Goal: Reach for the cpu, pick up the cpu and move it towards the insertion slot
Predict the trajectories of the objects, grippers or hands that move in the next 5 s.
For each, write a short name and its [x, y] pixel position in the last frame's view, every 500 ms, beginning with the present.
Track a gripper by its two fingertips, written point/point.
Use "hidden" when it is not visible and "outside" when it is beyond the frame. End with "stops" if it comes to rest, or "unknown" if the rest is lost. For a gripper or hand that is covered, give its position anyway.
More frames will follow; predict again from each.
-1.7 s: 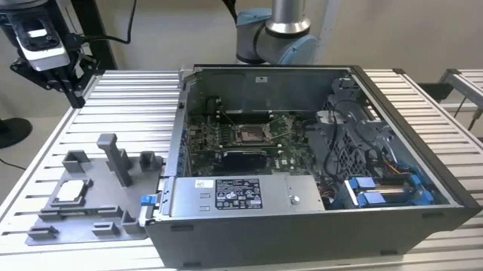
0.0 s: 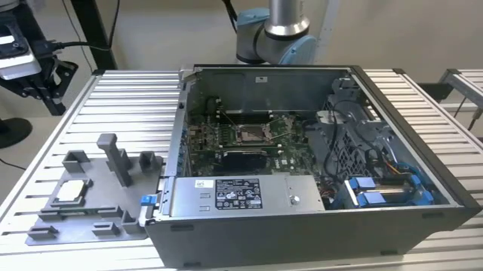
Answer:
gripper: [59, 109]/[59, 109] [51, 115]/[51, 115] [43, 122]/[43, 122] [37, 124]/[37, 124] [36, 124]/[36, 124] [60, 118]/[4, 119] [60, 118]/[4, 119] [60, 118]/[4, 119] [60, 119]/[4, 120] [61, 121]/[5, 123] [61, 124]/[6, 125]

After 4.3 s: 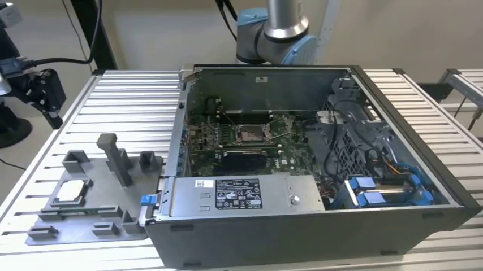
gripper: [61, 120]/[5, 121] [61, 123]/[5, 124] [62, 125]/[7, 127] [63, 128]/[9, 129] [65, 130]/[11, 132] [66, 133]/[13, 134] [67, 135]/[14, 137] [68, 137]/[16, 139] [69, 138]/[17, 140] [70, 140]/[19, 142] [72, 142]/[20, 144]

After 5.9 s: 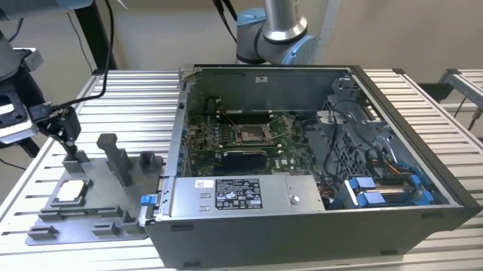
gripper: [74, 147]/[24, 149] [76, 151]/[26, 153] [77, 156]/[27, 158] [78, 160]/[29, 163] [79, 164]/[31, 166] [81, 167]/[33, 170] [82, 171]/[35, 173] [83, 174]/[36, 177] [84, 178]/[38, 180] [85, 180]/[39, 183] [85, 182]/[40, 185]

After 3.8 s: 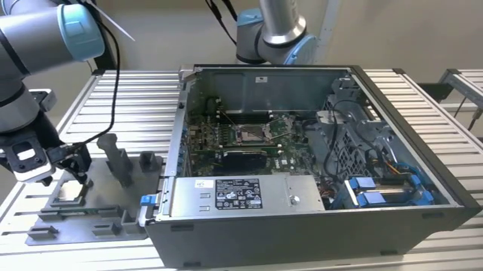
gripper: [84, 177]/[37, 179] [85, 179]/[39, 182] [85, 181]/[40, 184] [86, 184]/[41, 186] [86, 185]/[41, 188] [87, 186]/[42, 189] [87, 186]/[42, 189] [71, 190]/[63, 191] [67, 191]/[67, 191] stops

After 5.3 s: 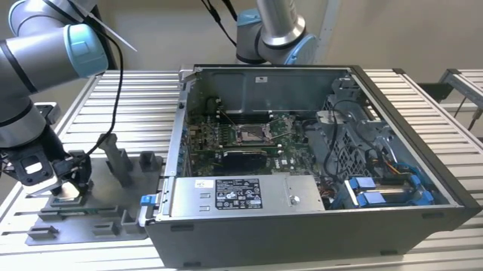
silver square CPU: [69, 190] [69, 190] [69, 190] [68, 189] [68, 189] [67, 188] [65, 187] [64, 185] stops

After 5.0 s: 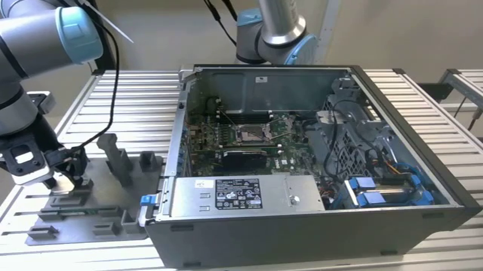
silver square CPU: [63, 183] [62, 182] [62, 182] [61, 181] [60, 181] [60, 180] [59, 179] [58, 178] [57, 177] stops
gripper: [62, 184]/[62, 184] [62, 184]/[62, 184] [62, 183]/[62, 183] [62, 183]/[62, 183] [61, 182]/[61, 182] [60, 181]/[60, 181] [60, 181]/[60, 181] [59, 179]/[59, 179] [58, 178]/[58, 178] stops

